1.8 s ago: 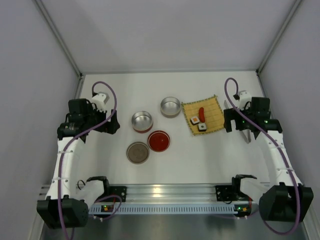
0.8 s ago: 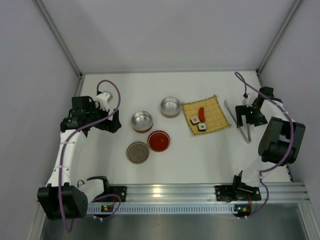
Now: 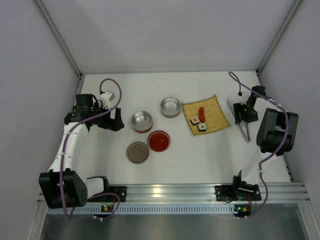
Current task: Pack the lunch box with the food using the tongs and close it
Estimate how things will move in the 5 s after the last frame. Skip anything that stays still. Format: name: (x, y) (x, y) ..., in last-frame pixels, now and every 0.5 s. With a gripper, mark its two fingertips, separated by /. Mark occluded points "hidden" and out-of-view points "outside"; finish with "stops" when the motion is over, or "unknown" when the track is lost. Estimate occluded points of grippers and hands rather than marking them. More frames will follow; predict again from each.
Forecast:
metal tongs: (242, 120) (243, 116) (244, 111) (245, 104) (234, 110) (224, 116) (220, 116) (218, 116) (216, 116) stops
robot's left gripper: (110, 122)/(124, 126) (110, 120)/(124, 124) (110, 120)/(124, 124) (112, 119)/(125, 123) (114, 118)/(127, 122) (111, 117)/(125, 120) stops
robot's right gripper: (236, 124)/(246, 123) (237, 122)/(244, 122) (240, 114)/(247, 114) (244, 105)/(250, 103) (231, 113)/(238, 111) (221, 119)/(227, 117) (215, 121)/(221, 119) (214, 119)/(221, 118) (212, 120)/(219, 119) (211, 120)/(217, 119) (212, 121)/(216, 120)

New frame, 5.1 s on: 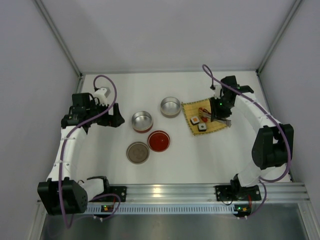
metal tongs: (215, 117) (212, 100) (189, 102) (186, 104) (186, 106) (187, 107) (189, 105) (208, 106) (213, 116) (219, 126) (219, 129)
red sausage: (202, 115) (198, 93) (172, 97) (171, 100) (171, 102) (171, 105) stops
robot's right gripper: (212, 121)/(216, 120) (209, 103)/(213, 102) (186, 106)/(190, 104) (184, 107)/(187, 105) (185, 110)/(188, 108) (184, 111)/(188, 109) (183, 109)/(188, 106) (203, 108)/(209, 104) (219, 129)/(225, 126) (218, 133)/(225, 131) (215, 134)/(223, 131)

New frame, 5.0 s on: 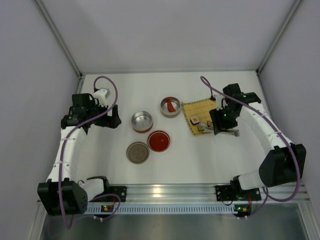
metal tongs: (218, 129) (217, 129) (217, 125) (201, 110) (171, 111) (163, 114) (159, 116) (157, 117) (155, 118) (156, 116) (162, 112)
sushi roll with green centre: (202, 127) (202, 127) (202, 121) (181, 105) (152, 110) (145, 115) (141, 118) (140, 119) (139, 121) stops
robot's right gripper: (215, 134)/(223, 131) (213, 134)/(220, 131) (215, 131)/(220, 129) (203, 112)/(208, 109) (171, 115)/(174, 112) (162, 118)/(164, 114) (159, 120)/(161, 116) (158, 121)/(160, 117) (155, 124)/(158, 119) (155, 124)/(159, 118) (158, 116)/(162, 110)

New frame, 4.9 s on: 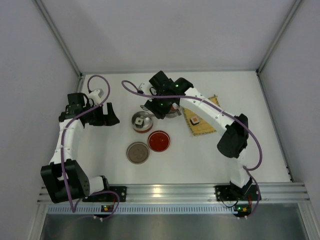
metal tongs: (159, 112) (183, 109) (199, 113) (206, 115) (206, 117) (206, 119) (206, 119) (206, 119) (206, 119) (197, 113) (173, 110)
sushi roll with orange centre: (194, 121) (194, 121) (194, 121) (194, 121) (194, 121) (194, 121) (194, 121) (194, 121) (194, 119) (181, 112) (155, 110)
robot's right gripper: (158, 118)/(161, 111) (187, 113)/(192, 108) (205, 117)/(211, 113) (204, 120)/(212, 115) (204, 122)/(212, 118) (203, 122)/(211, 118) (205, 124)/(211, 120) (204, 124)/(211, 120) (204, 122)/(209, 120) (198, 116)/(202, 113) (171, 114)/(174, 110)

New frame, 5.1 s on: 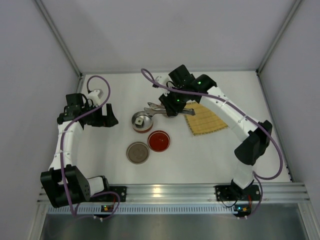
metal tongs: (170, 109) (162, 112) (160, 113) (158, 114) (159, 114) (160, 115) (160, 114) (164, 108) (197, 93) (239, 105) (245, 111)
sushi roll with orange centre: (151, 110) (145, 114) (143, 115) (142, 116) (144, 118) (146, 118) (147, 120) stops
robot's right gripper: (168, 115)/(171, 111) (161, 117)/(164, 113) (160, 118)/(162, 114) (159, 118)/(160, 113) (160, 119)/(161, 115) (161, 119)/(163, 114) (161, 120)/(164, 113) (159, 118)/(161, 111) (197, 95)/(202, 92) (238, 107)/(244, 107) (240, 115)/(247, 115)

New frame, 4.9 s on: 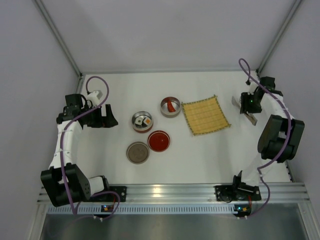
metal tongs: (245, 110) (243, 117) (241, 122) stops
round grey-brown lid: (138, 152) (138, 152) (138, 152) (138, 152) (138, 152) (138, 152) (141, 148) (147, 144) (156, 149) (159, 152) hidden
robot's left gripper: (103, 123)/(117, 123) (103, 129)/(117, 132) (105, 134)/(118, 139) (113, 136)/(123, 142) (123, 144)/(129, 148) (129, 148)/(132, 151) (131, 147)/(131, 147) (140, 143)/(140, 143) (154, 147)/(154, 147) (157, 149)/(157, 149) (158, 149)/(158, 149)
robot's right gripper: (241, 113)/(248, 113) (236, 123)/(247, 123) (233, 121)/(247, 121) (211, 113)/(225, 105) (208, 119)/(222, 110) (208, 120)/(221, 110) (212, 121)/(222, 104) (187, 144)/(181, 127) (175, 153)/(164, 139) (171, 158)/(162, 147) (161, 154)/(157, 149)

